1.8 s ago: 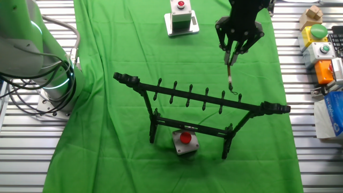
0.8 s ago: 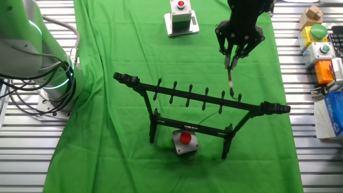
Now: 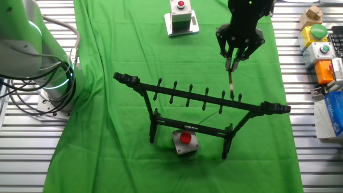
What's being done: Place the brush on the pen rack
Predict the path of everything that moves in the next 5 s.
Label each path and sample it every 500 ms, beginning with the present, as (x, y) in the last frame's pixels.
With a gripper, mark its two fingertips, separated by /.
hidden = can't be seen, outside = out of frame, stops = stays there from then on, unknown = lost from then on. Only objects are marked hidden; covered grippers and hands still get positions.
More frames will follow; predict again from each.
brown calligraphy brush: (230, 83) (231, 82) (232, 80) (233, 77) (235, 73) (237, 72) (236, 74) (236, 76) (235, 77) (233, 78) (232, 79)
gripper: (230, 69)/(232, 69) (230, 68)/(232, 68) (231, 66)/(233, 66) (232, 62)/(234, 62) (232, 60)/(234, 60) (235, 58)/(237, 59) (235, 61)/(237, 62) (233, 62)/(235, 62) (231, 63)/(233, 63) stops

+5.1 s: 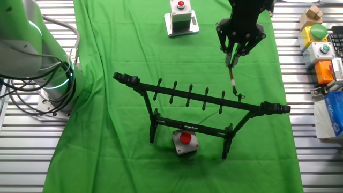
brown calligraphy brush: (232, 79) (233, 81) (231, 93) (230, 105) (229, 115) stops
gripper: (230, 65)/(232, 65) (230, 67)/(232, 67) (231, 68)/(233, 68) (231, 68)/(233, 68) (227, 68)/(237, 69) (222, 64)/(243, 67) (227, 62)/(240, 65) (231, 60)/(237, 63) (233, 58)/(233, 58) stops

